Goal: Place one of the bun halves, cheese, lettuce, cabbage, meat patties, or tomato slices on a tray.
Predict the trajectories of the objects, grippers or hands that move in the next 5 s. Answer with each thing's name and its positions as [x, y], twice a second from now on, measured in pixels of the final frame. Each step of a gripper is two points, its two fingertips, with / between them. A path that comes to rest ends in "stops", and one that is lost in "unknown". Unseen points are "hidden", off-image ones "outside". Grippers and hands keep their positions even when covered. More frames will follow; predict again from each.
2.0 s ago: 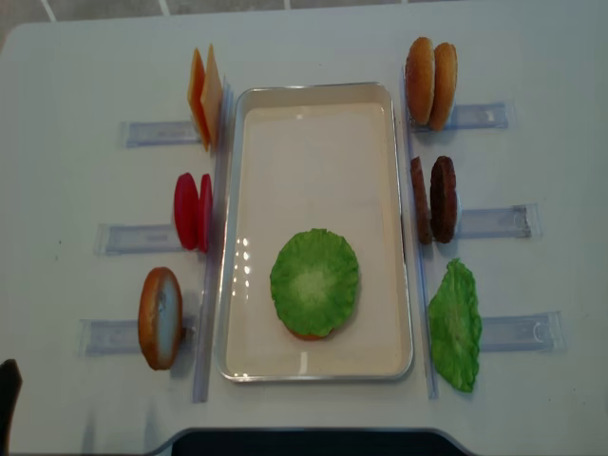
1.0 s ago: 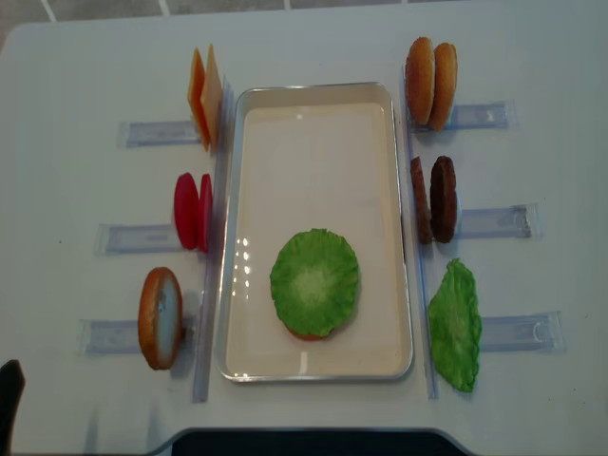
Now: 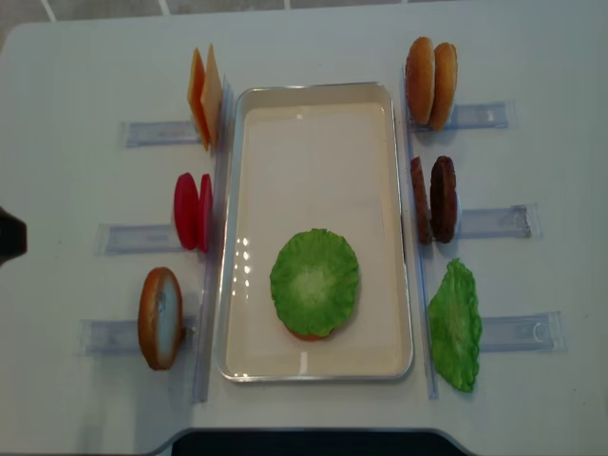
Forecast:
black robot gripper: [25, 237]/[0, 241] [56, 164]/[0, 168] [82, 119]/[18, 122] [103, 123]/[45, 122] [175, 128]/[115, 124] [216, 146]/[157, 147] [238, 176]/[181, 174] [239, 195]/[183, 191] [239, 214]/[185, 209] [238, 217]/[187, 213] [232, 217]/[190, 212]

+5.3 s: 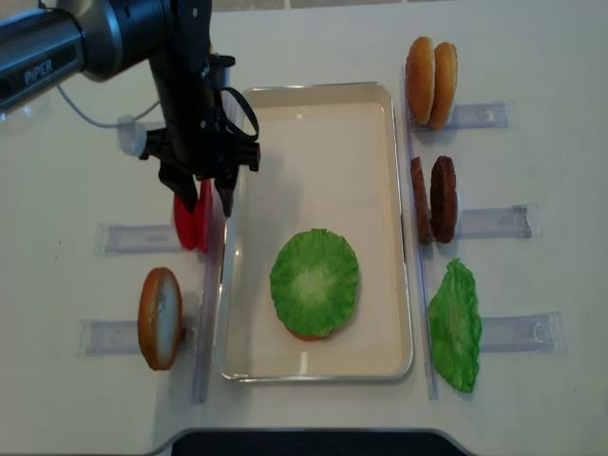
red tomato slice: [205, 213] [207, 215] [207, 215] [208, 213] [214, 201] [219, 187] [219, 185] [234, 182] [267, 217] [298, 254] [318, 264]
black robot gripper: [228, 217]/[192, 212] [219, 217]/[207, 215] [219, 217]/[208, 215] [218, 215]/[208, 214] [219, 201]/[210, 201] [219, 187]/[210, 187] [216, 185]/[208, 186] [228, 181]/[221, 184] [258, 215]/[251, 219] [287, 252]/[281, 257] [306, 262]/[300, 266]

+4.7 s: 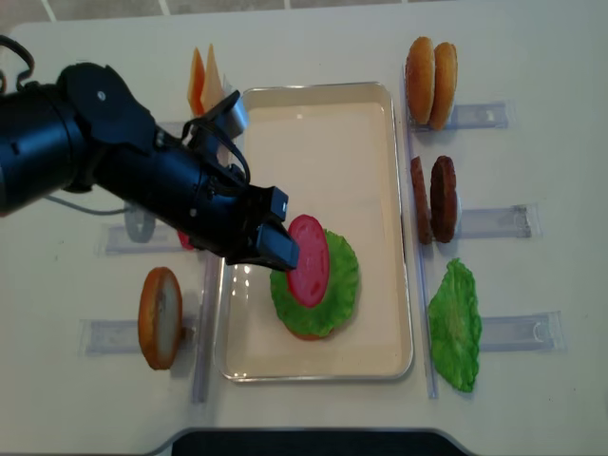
red tomato slice: [307, 261] [323, 265] [329, 272] [330, 273] [331, 273] [332, 276] [328, 281] [320, 289] stops
black robot gripper: [295, 260]/[290, 265] [311, 262]/[305, 267] [317, 268]/[312, 273] [319, 269]/[313, 274] [320, 269]/[314, 274] [320, 272]/[314, 277] [327, 278]/[306, 289] [302, 269]/[276, 280] [247, 257]/[210, 258] [207, 240]/[161, 233] [150, 223]/[101, 223]

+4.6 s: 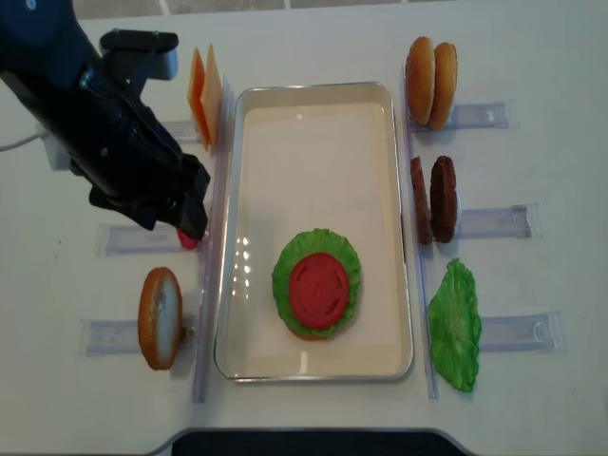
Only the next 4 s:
black robot gripper: [199, 237]/[152, 228] [138, 220]/[89, 221] [77, 203]/[26, 214] [47, 200]/[2, 214] [23, 233]/[0, 245] [20, 296]/[0, 307] [43, 350]/[0, 360] [36, 359]/[0, 367] [32, 364]/[0, 370]

